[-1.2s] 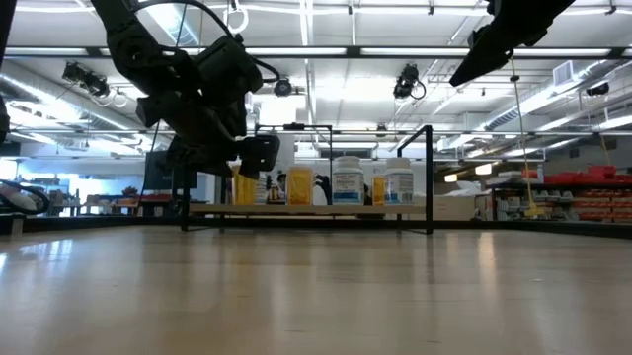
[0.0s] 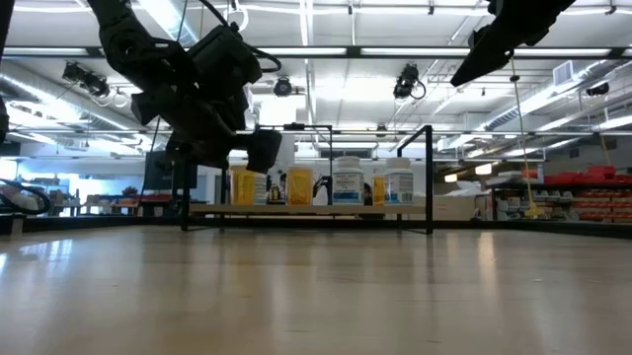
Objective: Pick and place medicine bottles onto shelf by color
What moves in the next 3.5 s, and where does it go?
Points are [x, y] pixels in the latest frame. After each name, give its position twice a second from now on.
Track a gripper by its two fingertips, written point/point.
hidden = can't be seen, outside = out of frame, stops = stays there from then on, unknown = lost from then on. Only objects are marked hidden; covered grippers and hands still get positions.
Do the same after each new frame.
robot's left gripper: [229, 166]/[267, 170] [232, 154]/[270, 157] [239, 143]/[276, 141] [257, 77]/[258, 75] [215, 79]/[215, 79] [172, 61]/[172, 61] [162, 65]/[162, 65] [163, 68]/[162, 67]
robot's right gripper: [468, 66]/[453, 84] [468, 66]/[454, 84] [470, 69]/[456, 87] [450, 63]/[446, 81] [450, 61]/[449, 64] [476, 84]/[476, 84] [505, 90]/[505, 91] [509, 100]/[508, 100]

